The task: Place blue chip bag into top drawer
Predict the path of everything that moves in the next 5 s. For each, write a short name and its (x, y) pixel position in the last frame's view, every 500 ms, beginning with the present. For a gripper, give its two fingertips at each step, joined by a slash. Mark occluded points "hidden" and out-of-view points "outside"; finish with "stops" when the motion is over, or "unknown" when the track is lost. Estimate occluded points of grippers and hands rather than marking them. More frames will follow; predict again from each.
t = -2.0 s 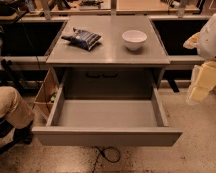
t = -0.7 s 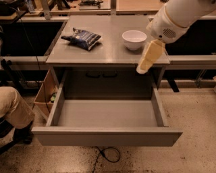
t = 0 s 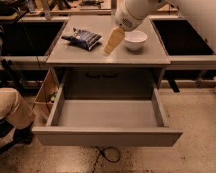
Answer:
blue chip bag: (83, 39) (83, 39) (83, 39) (83, 39) (83, 39) (82, 39) (81, 38) (83, 39) (86, 42) (91, 52) (97, 61)
robot gripper with yellow fingers: (105, 55)/(116, 19) (102, 54)/(113, 19) (88, 51)/(101, 21) (75, 48)/(89, 23) (72, 47)/(84, 25) (73, 45)/(82, 28) (78, 41)/(80, 34) (83, 41)/(84, 35) (86, 43)/(88, 38) (92, 53)/(94, 46) (97, 62)/(100, 55)

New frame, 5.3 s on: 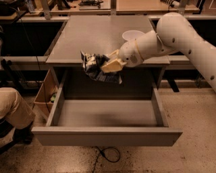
blue chip bag: (100, 68) (99, 76) (98, 83) (97, 95) (100, 108) (100, 109) (99, 109) stops
robot gripper with yellow fingers: (101, 69)/(104, 60) (100, 77)/(103, 69) (100, 85)/(102, 78) (98, 96)/(101, 89) (101, 109)/(103, 101) (101, 111)/(103, 103) (99, 111)/(102, 102) (98, 111)/(101, 99) (99, 114)/(103, 91) (102, 113)/(107, 82) (112, 106)/(115, 71)

